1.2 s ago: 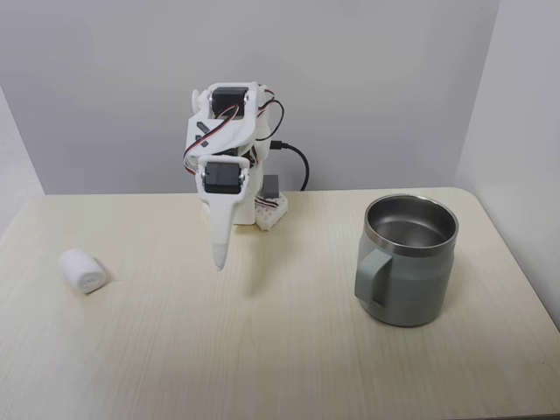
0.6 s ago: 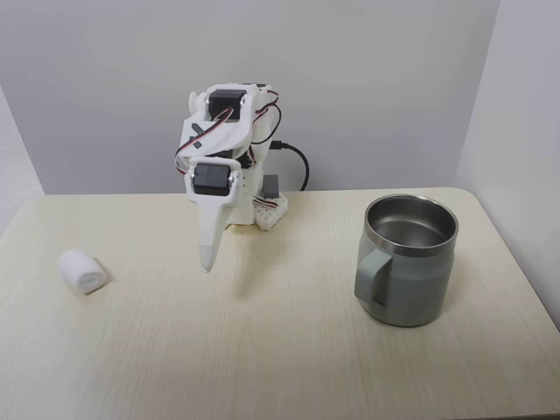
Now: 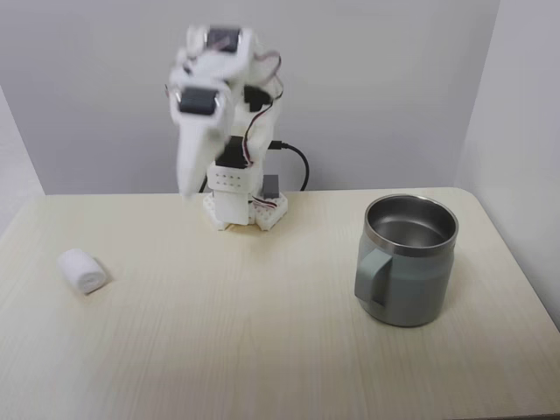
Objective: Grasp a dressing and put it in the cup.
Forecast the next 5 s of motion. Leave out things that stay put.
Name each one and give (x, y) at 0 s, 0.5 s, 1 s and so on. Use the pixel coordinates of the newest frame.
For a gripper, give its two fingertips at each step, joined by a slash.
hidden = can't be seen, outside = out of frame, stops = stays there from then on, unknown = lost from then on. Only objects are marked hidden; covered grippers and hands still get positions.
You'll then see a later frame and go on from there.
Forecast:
white gauze roll: (82, 270) (81, 271) (80, 272) (77, 258) (74, 220) (99, 187) (240, 175) (362, 177) (407, 192) (409, 212) (400, 249)
white robot gripper: (186, 199)/(190, 193) (137, 237)/(152, 219) (87, 276)/(114, 245) (57, 282)/(89, 247) (56, 238)/(85, 211) (85, 201)/(108, 182) (240, 192)/(238, 179) (376, 187)/(349, 185) (428, 199)/(394, 200) (442, 197)/(398, 202) (465, 177)/(399, 192)

